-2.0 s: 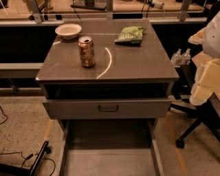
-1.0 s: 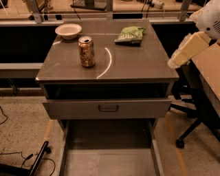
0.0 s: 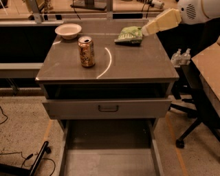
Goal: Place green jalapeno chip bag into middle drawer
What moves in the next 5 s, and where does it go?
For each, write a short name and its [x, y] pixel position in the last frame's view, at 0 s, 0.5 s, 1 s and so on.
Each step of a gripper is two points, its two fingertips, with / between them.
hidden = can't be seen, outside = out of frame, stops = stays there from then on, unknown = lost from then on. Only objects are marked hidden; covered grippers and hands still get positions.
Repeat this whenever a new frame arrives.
green jalapeno chip bag: [130, 36] [130, 36] [130, 36] [130, 36] [130, 36] [130, 36] [130, 36] [130, 36] [130, 36] [127, 35] [126, 35]
robot gripper: [144, 32]/[178, 3] [136, 29]/[170, 5] [129, 26]/[161, 7] [123, 23]/[152, 8] [118, 20]/[145, 7] [112, 21]/[137, 8] [107, 25]/[132, 13] [106, 35]/[131, 21] [107, 42]/[131, 28] [109, 41]/[127, 29] [112, 39]/[123, 31]

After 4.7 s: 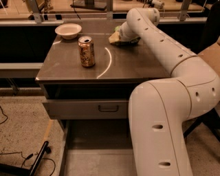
green jalapeno chip bag: [126, 35] [126, 34] [130, 30] [136, 23] [143, 17] [158, 30] [174, 44] [184, 65] [184, 102] [177, 124] [170, 125]
robot gripper: [110, 40]/[126, 30] [113, 38]/[121, 32] [119, 32]/[124, 27] [126, 25]/[130, 20] [132, 17]/[137, 13] [146, 30]/[150, 25] [159, 43]/[164, 36] [171, 64]/[175, 57] [178, 101]/[181, 96] [171, 123]/[173, 119] [165, 124]/[167, 120]

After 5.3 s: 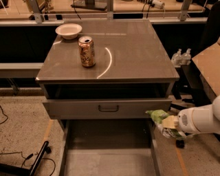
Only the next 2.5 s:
green jalapeno chip bag: [167, 125] [154, 133] [141, 142] [141, 142] [141, 149] [141, 156]
robot gripper: [163, 123]/[165, 120] [149, 132]/[151, 129] [136, 141]/[138, 138] [136, 141]/[138, 138] [133, 141]/[136, 138] [131, 142]/[135, 137]

